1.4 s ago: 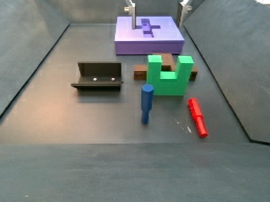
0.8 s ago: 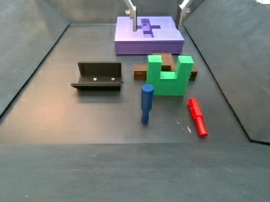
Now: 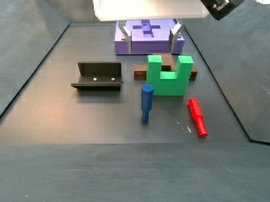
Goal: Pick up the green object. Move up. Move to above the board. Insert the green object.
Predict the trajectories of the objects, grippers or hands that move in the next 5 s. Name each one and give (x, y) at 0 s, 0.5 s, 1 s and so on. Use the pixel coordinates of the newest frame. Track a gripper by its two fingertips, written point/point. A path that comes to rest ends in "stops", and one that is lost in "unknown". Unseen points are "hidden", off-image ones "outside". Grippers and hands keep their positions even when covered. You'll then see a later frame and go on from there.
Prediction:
green U-shaped block: (169, 77) (169, 77) (169, 77) (165, 75) (164, 76) (164, 77) (165, 67) (168, 39) (172, 11) hidden hidden
gripper: (130, 51)/(167, 50) (131, 62)/(166, 60) (132, 70)/(165, 68) (141, 70)/(156, 69) (139, 71)/(154, 70) (139, 72)/(154, 71) (137, 70)/(152, 70) (137, 43)/(155, 42) outside outside outside

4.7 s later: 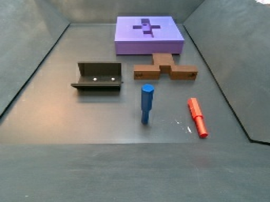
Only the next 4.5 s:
green U-shaped block: hidden hidden hidden (144, 2) (144, 5) (145, 9) (146, 11) (147, 13) (148, 15) (148, 20)
gripper: outside outside outside outside outside (128, 2)/(139, 1) (130, 6)/(140, 5) (130, 7)/(140, 7) (131, 8)/(141, 8) (132, 12)/(142, 12)

